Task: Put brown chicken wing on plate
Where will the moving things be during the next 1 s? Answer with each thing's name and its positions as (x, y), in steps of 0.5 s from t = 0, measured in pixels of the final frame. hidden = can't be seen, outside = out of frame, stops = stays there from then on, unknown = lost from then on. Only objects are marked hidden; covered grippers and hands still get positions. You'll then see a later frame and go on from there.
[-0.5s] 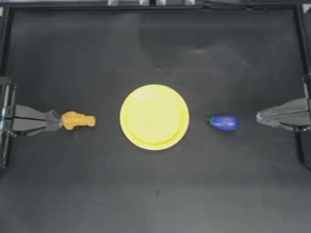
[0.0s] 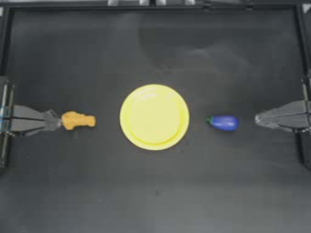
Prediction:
robot's left gripper: (44, 127) (48, 127) (53, 104)

